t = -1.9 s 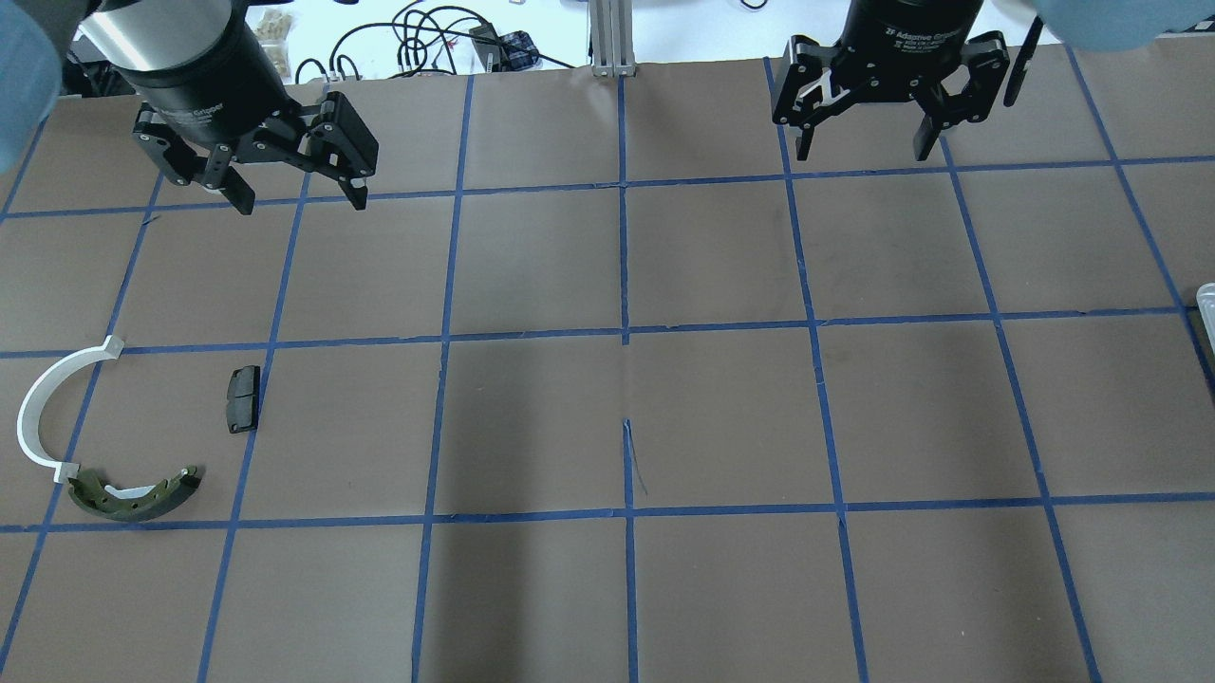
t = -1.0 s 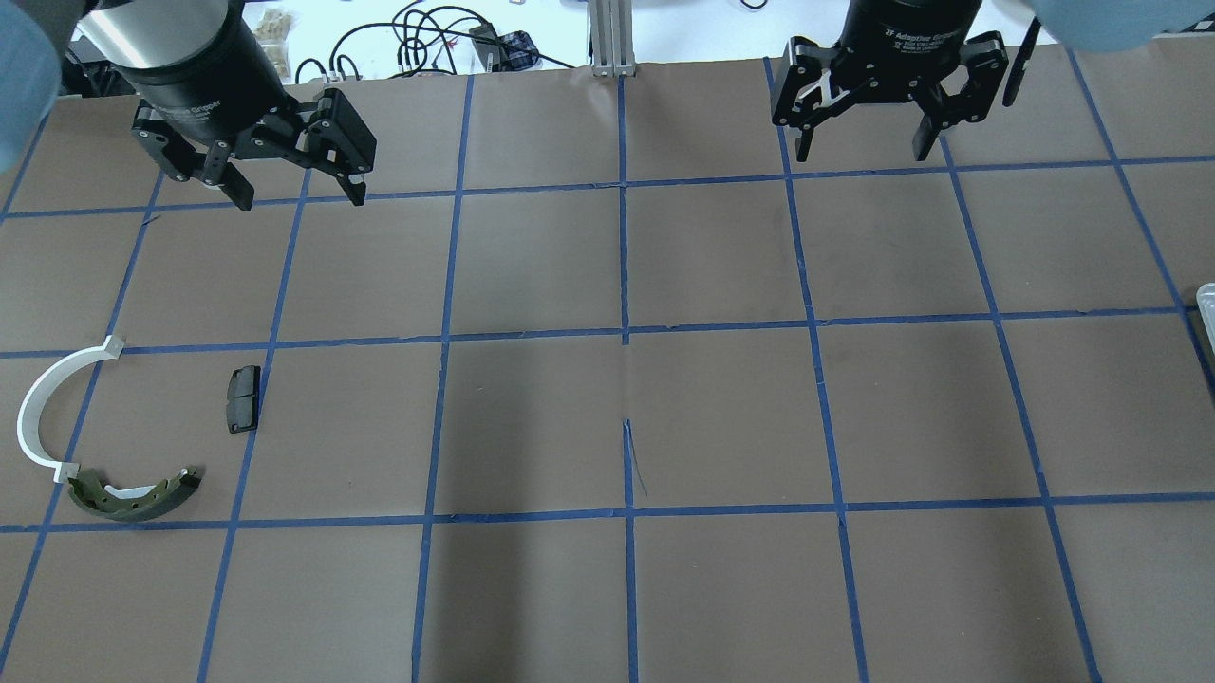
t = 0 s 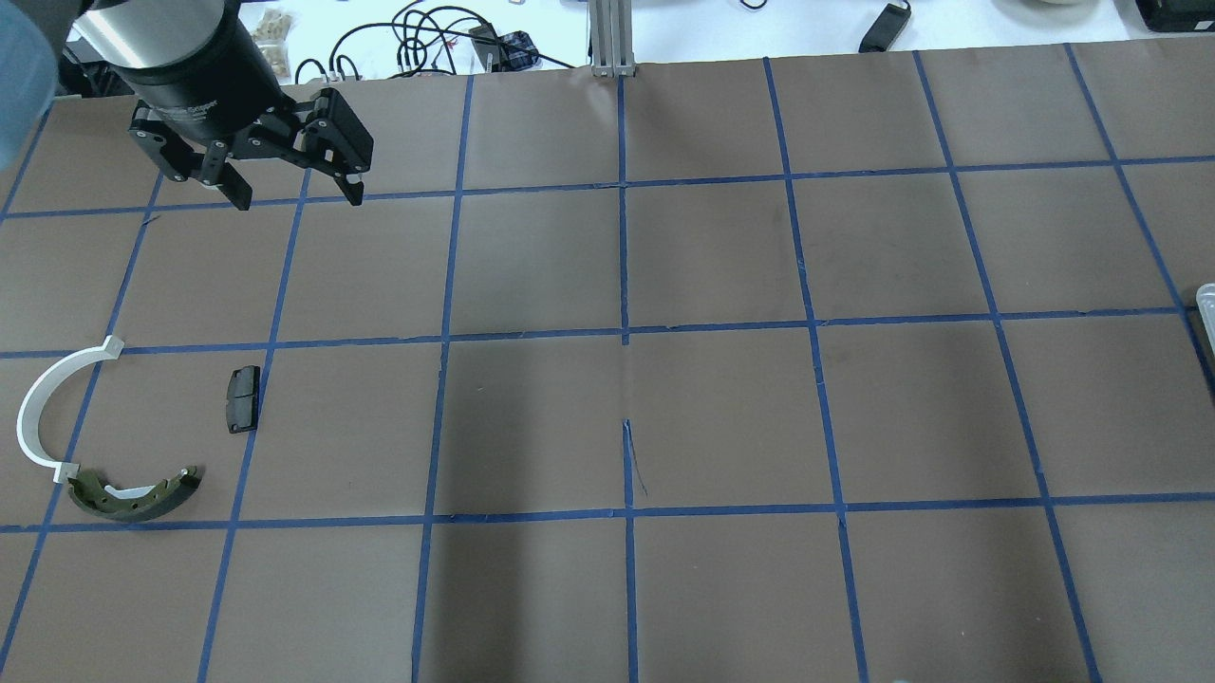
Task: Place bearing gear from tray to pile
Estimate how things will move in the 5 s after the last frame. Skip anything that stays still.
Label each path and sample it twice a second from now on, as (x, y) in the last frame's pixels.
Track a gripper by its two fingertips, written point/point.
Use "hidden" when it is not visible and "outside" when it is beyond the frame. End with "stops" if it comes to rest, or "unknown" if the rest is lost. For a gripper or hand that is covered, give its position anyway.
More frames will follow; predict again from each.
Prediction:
small black bearing gear: hidden hidden hidden hidden hidden hidden hidden hidden hidden (1069, 338) (912, 326)
robot's right gripper: outside outside outside outside outside outside outside outside outside (1132, 338)/(1138, 321) (908, 331)/(921, 319)

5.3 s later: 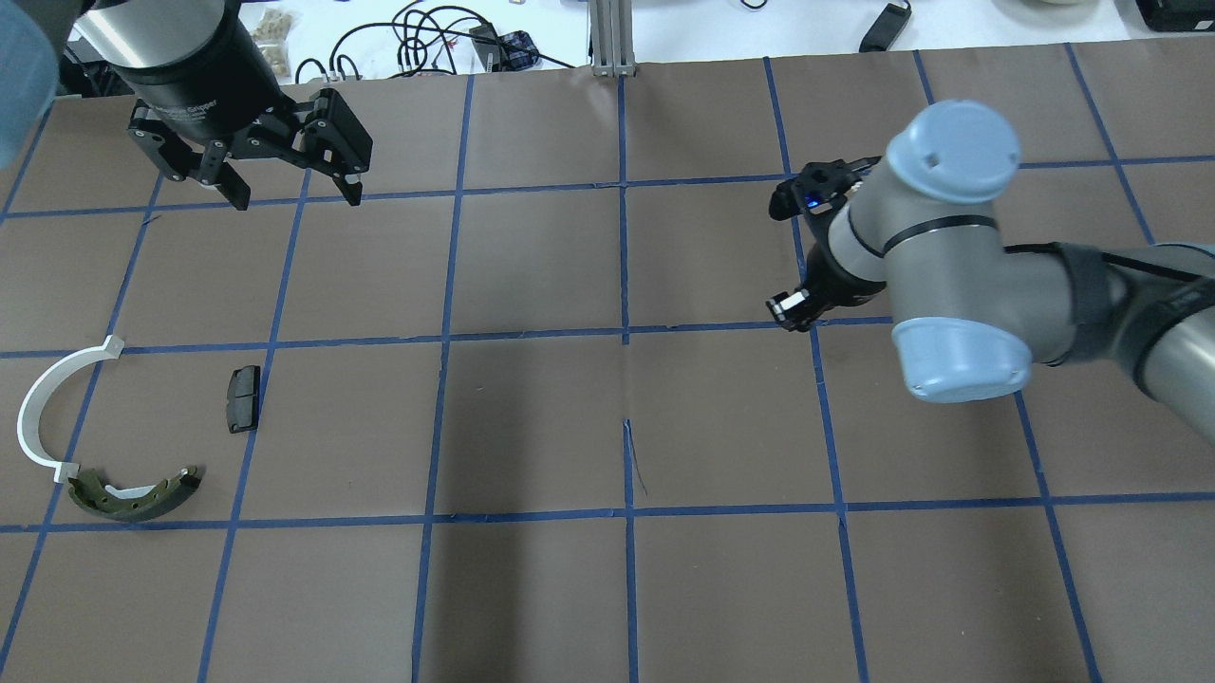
small black bearing gear: (782, 317) (630, 319) (595, 334) stops
robot's left gripper: (252, 202)/(354, 198) (253, 203)/(355, 198) (253, 203)/(355, 198) (254, 202)/(356, 197) (296, 205)/(396, 199) (453, 231)/(538, 220) (545, 304)/(619, 295) (566, 339)/(632, 330) (570, 348)/(630, 338) (587, 350)/(614, 346) (591, 344)/(607, 342)
robot's right gripper: (789, 322)/(805, 314) (637, 320)/(655, 319) (593, 326)/(628, 327) (638, 286)/(710, 277) (878, 231)/(963, 217) (1171, 271)/outside outside outside outside outside outside

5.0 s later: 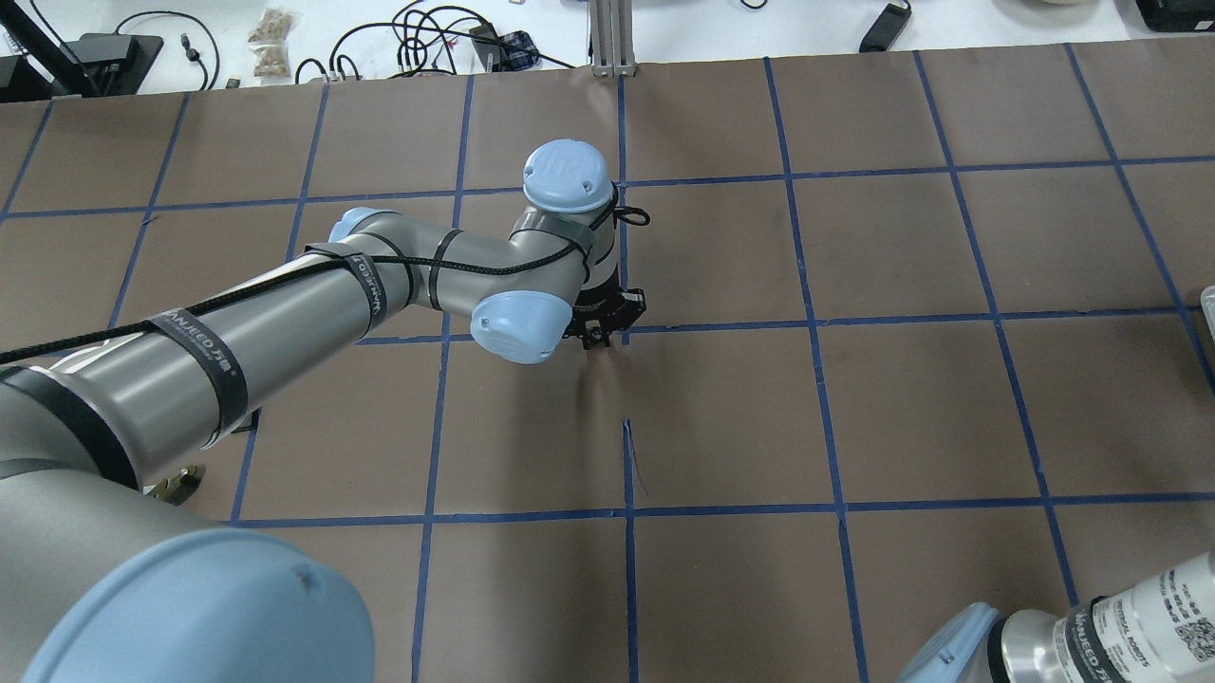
small black bearing gear: (596, 341) (454, 319) (296, 317) (191, 351) (192, 373) (220, 374) (220, 374) (220, 374) (220, 374) hidden hidden
small black bearing gear: hidden hidden hidden (900, 307) (708, 315) (628, 333) (616, 346) stops
robot's left gripper: (588, 342)/(604, 340) (473, 298)/(490, 297) (289, 317)/(305, 319) (170, 356)/(185, 359) (152, 373)/(190, 380) (152, 320)/(216, 334) (246, 290)/(315, 300) (383, 305)/(455, 305) (542, 329)/(612, 322) (576, 351)/(643, 345) (579, 354)/(643, 347)
robot's right gripper: outside outside (1150, 319)/(1172, 317) (882, 303)/(904, 307) (682, 306)/(699, 313) (621, 329)/(636, 337) (612, 289)/(664, 312) (723, 170)/(810, 189) (809, 163)/(913, 164) (805, 128)/(908, 127) (811, 134)/(916, 132)

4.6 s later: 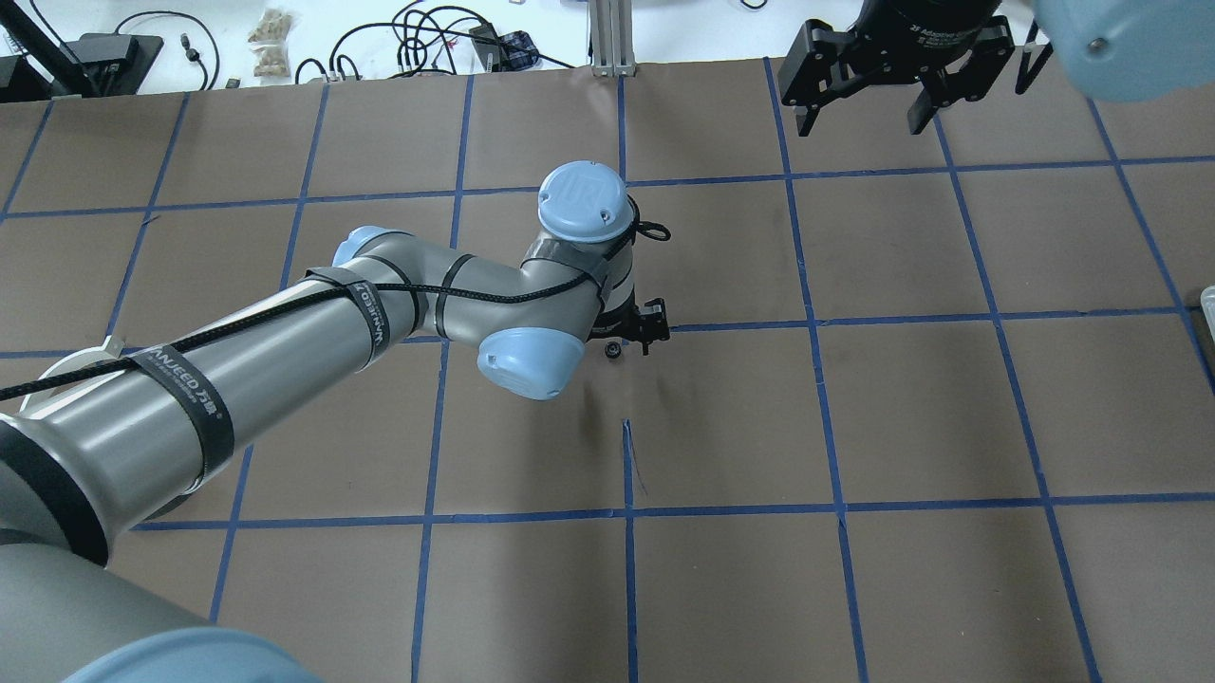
small black bearing gear: (613, 349) (613, 349) (612, 346) (561, 316) (424, 302) (231, 328) (160, 362) (172, 369) (184, 369) (201, 376) (201, 376)
robot's left gripper: (576, 353)/(643, 347) (581, 354)/(642, 347) (604, 351)/(626, 348) (584, 317)/(600, 315) (411, 279)/(427, 279) (221, 320)/(236, 322) (157, 364)/(171, 367) (170, 372)/(183, 374) (180, 369)/(193, 371) (170, 360)/(199, 366) (157, 315)/(218, 329)
robot's right gripper: (806, 127)/(909, 125) (812, 137)/(916, 135) (813, 172)/(918, 170) stops

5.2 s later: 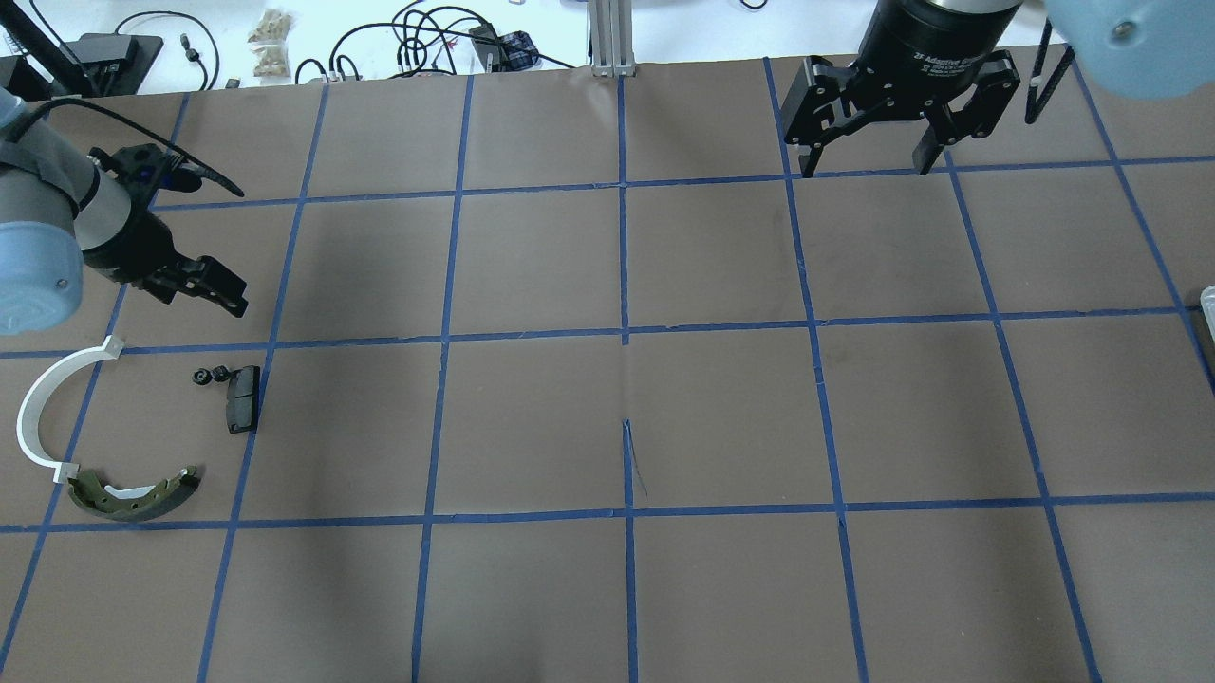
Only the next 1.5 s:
robot's left gripper: (178, 298)/(243, 310) (234, 258)/(319, 256) (281, 227)/(383, 225) (261, 234)/(365, 233)

